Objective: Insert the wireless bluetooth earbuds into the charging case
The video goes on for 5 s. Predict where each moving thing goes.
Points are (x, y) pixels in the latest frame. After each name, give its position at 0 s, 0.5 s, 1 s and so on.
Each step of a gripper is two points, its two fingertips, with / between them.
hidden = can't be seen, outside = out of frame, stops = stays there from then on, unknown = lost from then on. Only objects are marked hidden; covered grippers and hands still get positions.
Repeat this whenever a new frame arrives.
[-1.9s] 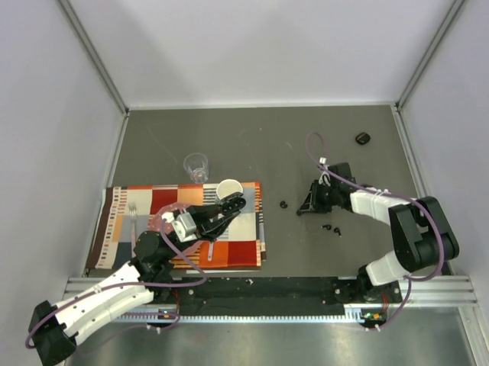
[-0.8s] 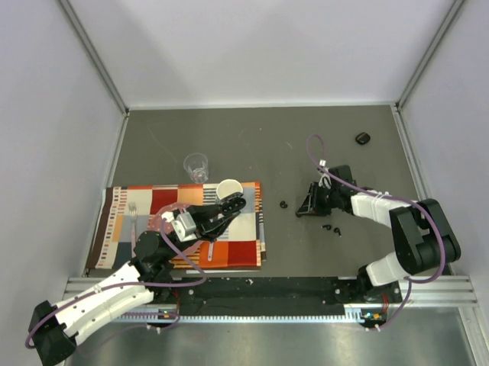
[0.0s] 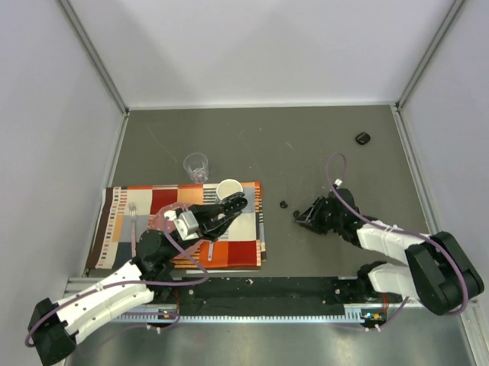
robot's right gripper: (296, 219)/(301, 223) (302, 208)/(308, 211) (287, 209)/(293, 212) (279, 204)/(283, 204) (278, 205)/(283, 205) (280, 206)/(285, 206) (281, 204)/(286, 204) (282, 203)/(287, 202) (285, 202)/(289, 202) (285, 200)/(289, 199) (286, 199)/(288, 198)

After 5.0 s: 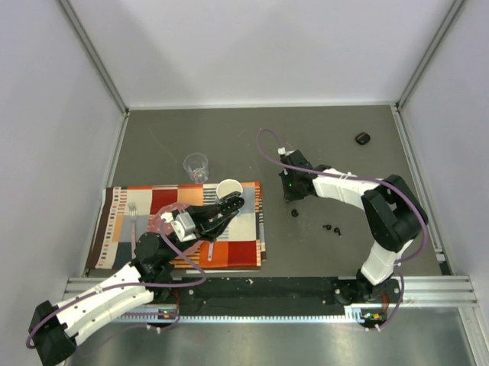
glossy black charging case: (231, 202) (232, 203) (241, 215) (247, 222) (251, 225) (251, 226) (249, 225) (247, 224) (247, 222) (249, 219) (245, 215)
black earbud: (287, 200) (284, 184) (275, 205) (268, 217) (258, 224) (253, 225) hidden hidden hidden hidden hidden
robot's left gripper: (233, 202)/(238, 210) (234, 203)/(239, 211) (243, 215)/(246, 223) (251, 223)/(252, 232) (253, 224)/(254, 234) (253, 225)/(255, 234) (254, 224)/(255, 234) (252, 222)/(254, 231) (252, 220)/(254, 229) (250, 218)/(253, 227) (247, 214)/(249, 223)
robot's right gripper: (287, 199)/(288, 198) (285, 186)/(286, 185) (278, 205)/(278, 204) (270, 227)/(270, 226) (264, 228)/(264, 227) (262, 227)/(262, 226) (259, 226)/(259, 224) (258, 225)/(258, 222) (257, 224)/(257, 218) (262, 219)/(264, 206) (295, 181)/(306, 171)

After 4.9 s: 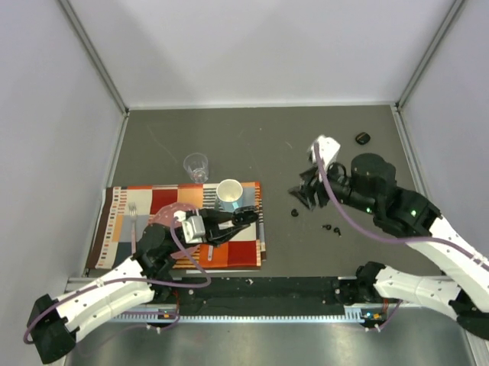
robot's right gripper: (289, 189)/(299, 176) (295, 203)/(303, 202) (285, 211)/(291, 210) (287, 211)/(293, 210) (289, 212)/(294, 211) (290, 211)/(295, 210) (286, 208)/(292, 207) (286, 210)/(291, 208) (288, 212)/(293, 211) (289, 211)/(295, 210) (292, 210)/(296, 209)

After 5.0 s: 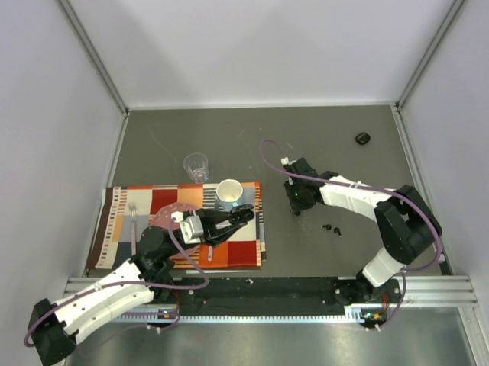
glossy black charging case: (242, 214) (242, 214) (242, 214) (244, 214) (248, 217) (252, 221) (256, 227) (258, 230) (257, 228) (255, 224) (255, 220)
black earbud: (297, 213) (299, 212) (298, 206) (290, 197) (280, 207) (269, 221) (260, 226) (257, 229) (256, 230) hidden hidden
robot's left gripper: (243, 213)/(247, 221) (244, 213)/(247, 222) (244, 213)/(247, 222) (245, 213)/(248, 222) (248, 215)/(251, 224) (253, 219)/(255, 228) (259, 226)/(260, 235) (260, 229)/(260, 238) (259, 228)/(260, 237) (259, 224)/(259, 233) (254, 217)/(255, 226)
robot's right gripper: (292, 210)/(296, 209) (297, 209)/(299, 209) (299, 205)/(299, 205) (292, 192)/(292, 192) (284, 205)/(284, 205) (268, 222)/(268, 222) (258, 225)/(258, 225) (252, 230)/(252, 230) (253, 231)/(252, 226) (260, 227)/(260, 216) (265, 200)/(282, 174)

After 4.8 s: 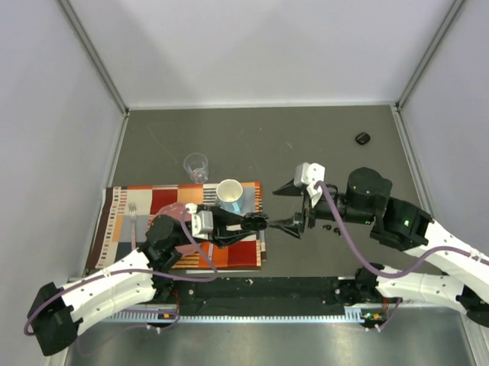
glossy black charging case: (254, 222) (255, 218) (255, 214) (256, 210) (257, 207) (260, 205) (264, 203) (275, 201) (285, 205) (295, 208) (293, 209)
robot's left gripper: (256, 221)/(258, 230) (252, 214)/(254, 223) (250, 211)/(252, 220) (248, 210)/(251, 219) (260, 206)/(262, 215) (259, 207)/(262, 216) (261, 207)/(263, 215) (285, 191)/(288, 196) (294, 204)/(299, 207) (296, 208)/(301, 210) (292, 210)/(297, 212)
robot's right gripper: (266, 221)/(272, 193) (267, 186)/(290, 168) (273, 172)/(295, 170) (252, 187)/(270, 182) (259, 213)/(274, 198) (260, 190)/(279, 181) (256, 199)/(275, 187) (314, 170)/(338, 179) (341, 173)/(363, 189) stops

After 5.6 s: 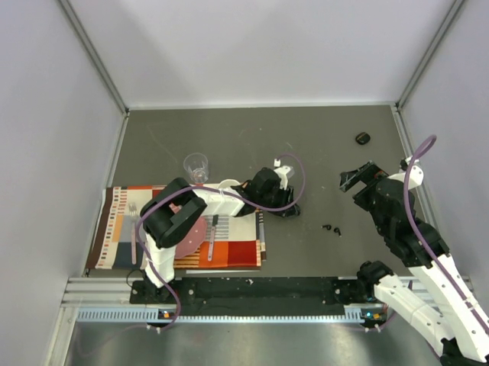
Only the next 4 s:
robot's left gripper: (289, 210)/(296, 212) (281, 206)/(293, 211) (276, 199)/(289, 204) (271, 166)/(285, 173) (242, 168)/(263, 180) (228, 165)/(252, 178) (220, 164)/(245, 176) (218, 164)/(243, 175) (221, 167)/(246, 178)
robot's right gripper: (344, 173)/(366, 189) (343, 174)/(366, 189) (342, 175)/(365, 190) (356, 164)/(379, 183) (363, 123)/(383, 139) (356, 124)/(376, 135) (354, 133)/(372, 142) (358, 133)/(373, 144) (359, 134)/(371, 143)

